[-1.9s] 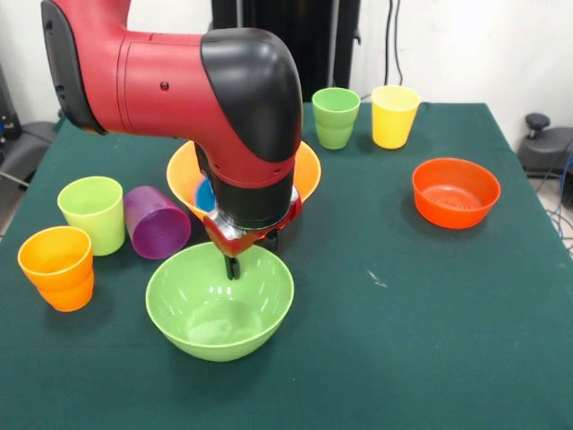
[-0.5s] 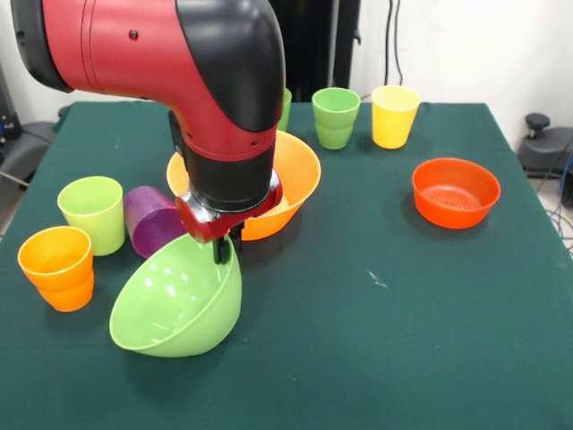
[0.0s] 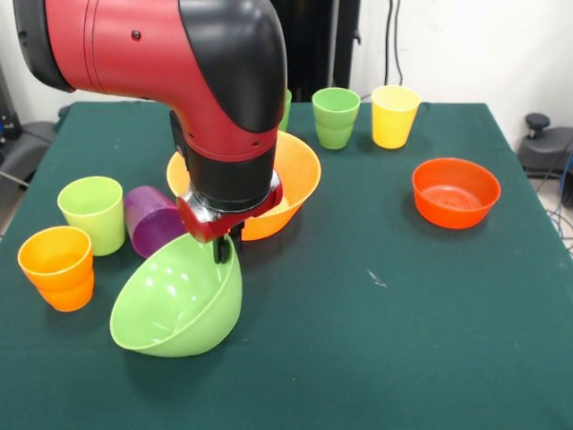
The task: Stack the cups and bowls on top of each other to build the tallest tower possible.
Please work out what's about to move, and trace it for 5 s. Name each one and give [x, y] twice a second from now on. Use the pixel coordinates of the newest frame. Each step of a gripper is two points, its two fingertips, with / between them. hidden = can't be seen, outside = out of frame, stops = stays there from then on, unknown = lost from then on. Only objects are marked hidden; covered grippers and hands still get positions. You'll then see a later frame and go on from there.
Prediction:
green bowl: [179, 297] [196, 301] [185, 278] [166, 254] [149, 241] [140, 237] [152, 245] [163, 249] [161, 244] [162, 237] [155, 232]
gripper: [232, 256]/[232, 256] [242, 255]/[242, 255] [236, 235]/[236, 235] [219, 215]/[219, 215] [207, 201]/[207, 201] [190, 194]/[190, 194] [211, 208]/[211, 208] [216, 211]/[216, 211] [213, 207]/[213, 207] [214, 200]/[214, 200] [208, 195]/[208, 195]

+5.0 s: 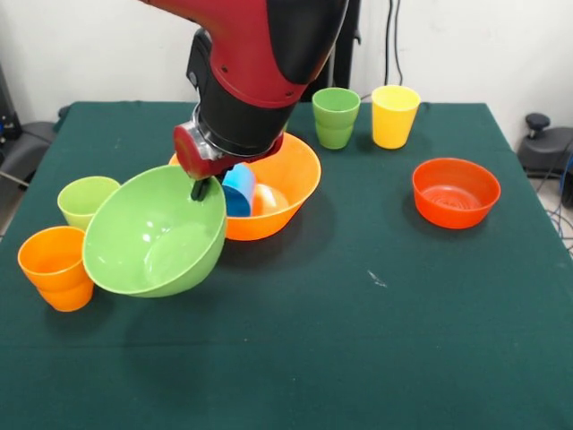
green bowl: [155, 232] [161, 270] [171, 288] [180, 289] [180, 289] [180, 289] [175, 287] [163, 284] [154, 288] stops
gripper: [208, 195]/[208, 195] [210, 189]/[198, 192] [219, 185]/[188, 196] [214, 187]/[182, 198] [196, 192]/[163, 202] [183, 186]/[149, 197] [193, 218]/[162, 230] [214, 239]/[185, 252] [219, 230]/[188, 244] [221, 195]/[188, 210] [237, 168]/[203, 185]

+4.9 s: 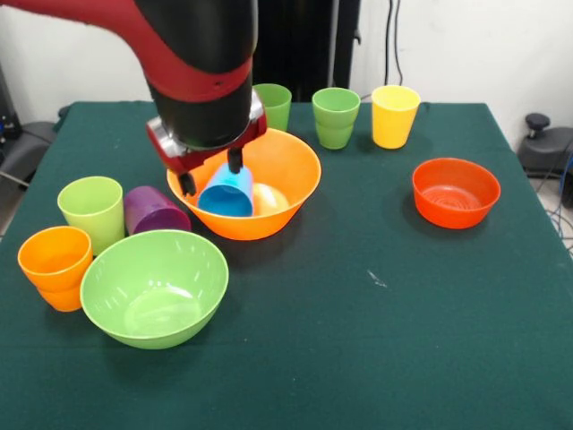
gripper: [233, 173]/[199, 189] [249, 153]/[216, 170] [260, 126]/[230, 141] [293, 112]/[268, 128] [320, 130]/[298, 148] [326, 149]/[306, 168] [330, 159]/[309, 179] [332, 156]/[311, 177] [325, 150]/[303, 172] [317, 152]/[294, 174] [312, 155]/[288, 177]

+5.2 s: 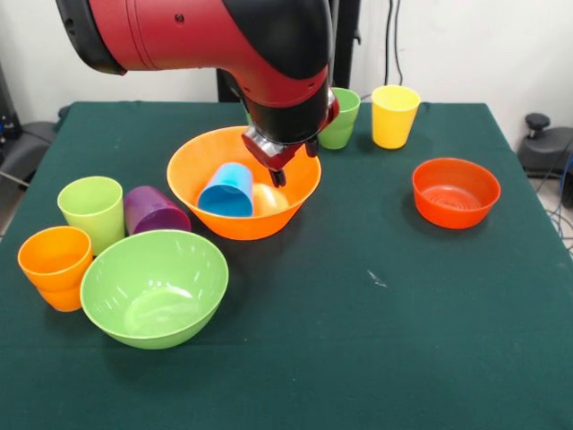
gripper: [312, 156]/[288, 178] [311, 160]/[288, 182] [312, 162]/[289, 183] [310, 155]/[287, 177] [280, 130]/[256, 152] [255, 121]/[230, 143] [255, 128]/[231, 150] [262, 133]/[238, 155] [267, 135]/[242, 158] [266, 136]/[241, 159] [264, 150]/[239, 172]

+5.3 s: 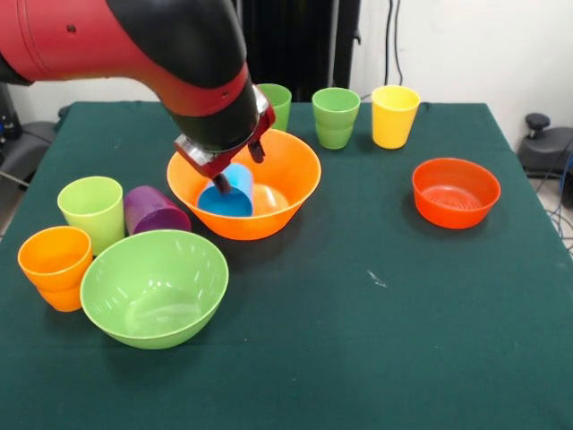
gripper: [259, 164]/[234, 186] [266, 172]/[243, 194] [265, 177]/[243, 199] [271, 183]/[249, 205] [286, 193]/[265, 215] [298, 182]/[277, 205] [292, 182]/[272, 205] [296, 186]/[274, 209] [298, 185]/[276, 208] [291, 181]/[269, 205] [280, 177]/[256, 200]

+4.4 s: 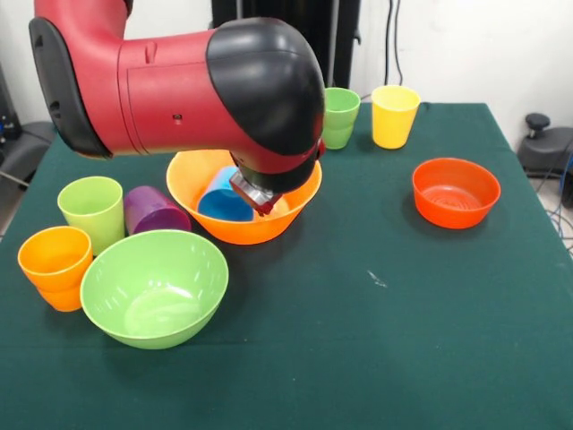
large orange bowl: [244, 186] [244, 186] [244, 186] [244, 186] [244, 186] [244, 186] [244, 186] [243, 185] [238, 185] [233, 186] [232, 186]
gripper: [295, 183]/[273, 206] [282, 177]/[259, 201] [277, 175]/[253, 199] [277, 170]/[253, 194] [275, 169]/[251, 192] [274, 170]/[250, 194] [266, 171]/[242, 195] [262, 186]/[238, 209] [267, 195]/[244, 218] [273, 197]/[250, 220] [274, 197]/[251, 220]

